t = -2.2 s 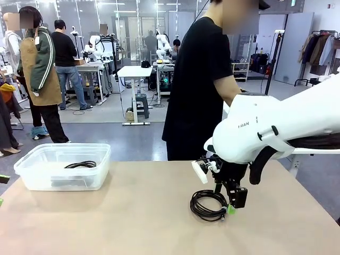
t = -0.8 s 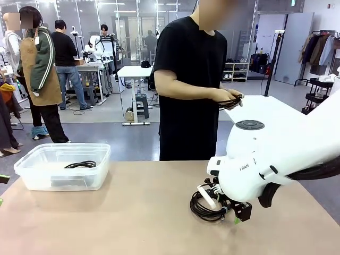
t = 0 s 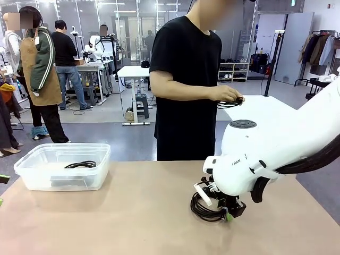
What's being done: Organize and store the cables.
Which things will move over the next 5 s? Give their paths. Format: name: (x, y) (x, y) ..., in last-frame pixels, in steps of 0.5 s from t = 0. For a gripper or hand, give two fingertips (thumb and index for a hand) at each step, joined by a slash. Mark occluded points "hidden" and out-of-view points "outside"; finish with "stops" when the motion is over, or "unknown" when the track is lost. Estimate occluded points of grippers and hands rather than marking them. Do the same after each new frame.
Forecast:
coiled black cable: (209, 206) (204, 196) (198, 184) (160, 183) (147, 189) (141, 197) stops
coiled black cable: (227, 102) (226, 99) (224, 96) hidden hidden hidden hidden hidden (217, 94) stops
hand on the left: (236, 96)/(241, 98) (234, 93)/(238, 94) (233, 90)/(237, 91) (227, 88)/(232, 87) (225, 86)/(230, 86) (225, 84)/(230, 85) (224, 87)/(229, 86) (223, 91)/(227, 89) (222, 95)/(225, 91) stops
hand on the right: (243, 97)/(241, 104) outside outside outside outside outside outside outside (225, 90)/(223, 96) stops
robot's left gripper: outside/(6, 182) outside/(6, 182) outside/(6, 182) outside/(6, 182) outside/(6, 182) outside/(6, 182) (13, 201)/(21, 178) (60, 195)/(66, 173) (110, 200)/(112, 178) (138, 203)/(137, 181) (145, 210)/(144, 189)
robot's right gripper: (220, 208)/(229, 220) (223, 211)/(226, 215) (207, 194)/(209, 197) (163, 191)/(165, 194) (144, 201)/(145, 204) (141, 200)/(144, 212) (153, 185)/(155, 201) (192, 181)/(193, 201) (233, 183)/(236, 206) (265, 176)/(270, 198) (296, 183)/(303, 207)

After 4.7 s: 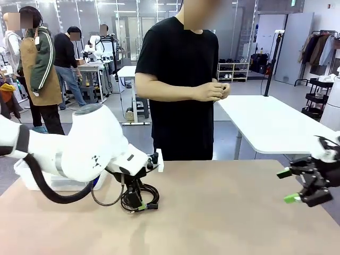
coiled black cable: (140, 198) (140, 198) (140, 198) (140, 198) (141, 197) (139, 181) (136, 160) (114, 149) (77, 147) (63, 150) (62, 159)
coiled black cable: (215, 95) (215, 96) (216, 98) (222, 104) (230, 111) (226, 117) (219, 124) (210, 140) (202, 176) (194, 199) (191, 206)
hand on the left: (221, 93)/(225, 88) (220, 99)/(224, 93) (221, 97)/(225, 97) (224, 102)/(225, 105) (228, 108)/(226, 115) (222, 115)/(219, 121) (213, 122)/(210, 127) (200, 134)/(195, 140) (141, 141)/(137, 144) (132, 149)/(129, 151) (144, 157)/(140, 161)
hand on the right: (224, 87)/(222, 95) (224, 89)/(221, 97) (223, 91)/(222, 99) (230, 99)/(232, 104) (238, 108)/(245, 111) (229, 113)/(235, 118) (215, 118)/(219, 125) (212, 138)/(217, 142) (210, 172)/(218, 175) (207, 184)/(213, 189) (209, 162)/(212, 167)
robot's left gripper: (142, 207)/(141, 185) (147, 212)/(145, 192) (147, 214)/(144, 196) (146, 208)/(145, 205) (146, 209)/(145, 204) (147, 205)/(146, 203) (141, 172)/(141, 170) (114, 160)/(115, 158) (69, 156)/(70, 154) (54, 162)/(55, 160) (56, 161)/(60, 155)
robot's right gripper: (278, 178)/(284, 200) (303, 188)/(309, 211) (298, 186)/(305, 210) stops

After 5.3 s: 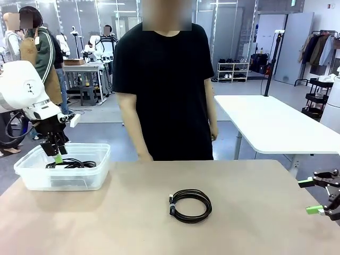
hand on the left: (152, 162)/(147, 166) (153, 162)/(149, 166) (151, 161)/(147, 165) (145, 160)/(141, 162) (140, 159)/(136, 160) (116, 155)/(113, 158) (117, 156)/(114, 159) (127, 159)/(124, 161) (133, 159)/(130, 161) stops
hand on the right: (212, 138)/(214, 141) (218, 148)/(219, 150) (218, 153)/(219, 155) (214, 155)/(216, 157) (210, 157)/(214, 159) (177, 159)/(181, 160) (177, 159)/(181, 160) (187, 159)/(191, 160) (192, 158)/(195, 160) stops
robot's left gripper: (56, 162)/(64, 151) (56, 162)/(64, 150) (56, 162)/(64, 151) (56, 162)/(64, 151) (57, 162)/(64, 151) (47, 162)/(54, 150) (37, 166)/(39, 157) (45, 163)/(38, 156) (45, 164)/(36, 157) (58, 163)/(48, 155) (108, 173)/(85, 165)
robot's right gripper: (299, 186)/(306, 211) (299, 186)/(306, 211) (299, 186)/(306, 211) (299, 186)/(306, 211) (299, 186)/(306, 210) (293, 183)/(301, 207) (285, 179)/(294, 200) stops

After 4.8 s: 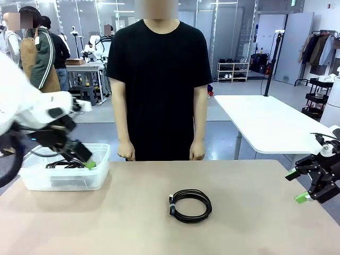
coiled black cable: (191, 206) (191, 206) (191, 206) (191, 206) (191, 206) (191, 206) (191, 207) (185, 204) (154, 182) (122, 160) (95, 143)
hand on the left: (134, 159)/(131, 161) outside outside outside (125, 158)/(122, 161) (127, 159)/(123, 161) (130, 159)/(126, 161) (132, 159)/(128, 161) (133, 159)/(130, 161) (135, 159)/(131, 161) (136, 159)/(132, 161)
robot's left gripper: (90, 166)/(71, 158) (134, 186)/(108, 177) (158, 196)/(131, 190) (179, 203)/(152, 199) (183, 206)/(158, 203) (173, 206)/(166, 205) (171, 207)/(171, 207) (177, 207)/(172, 207) (170, 172)/(165, 172) (128, 147)/(124, 147) (70, 140)/(66, 139)

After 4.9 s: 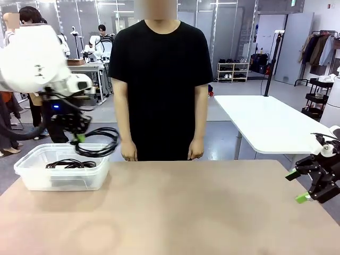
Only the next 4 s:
coiled black cable: (96, 142) (89, 146) (83, 150) (76, 154) (78, 157) (80, 160) (82, 163) stops
hand on the left: (136, 159)/(133, 161) (134, 159)/(131, 161) (133, 159)/(130, 161) (131, 159)/(128, 161) stops
hand on the right: (189, 158)/(192, 159) (187, 158)/(191, 159) (186, 159)/(190, 160) (185, 159)/(189, 160) stops
robot's left gripper: (80, 140)/(76, 139) (55, 143)/(51, 142) (57, 143)/(53, 142) (61, 153)/(58, 152) (70, 157)/(55, 157) (69, 154)/(51, 153) (66, 152)/(44, 151) stops

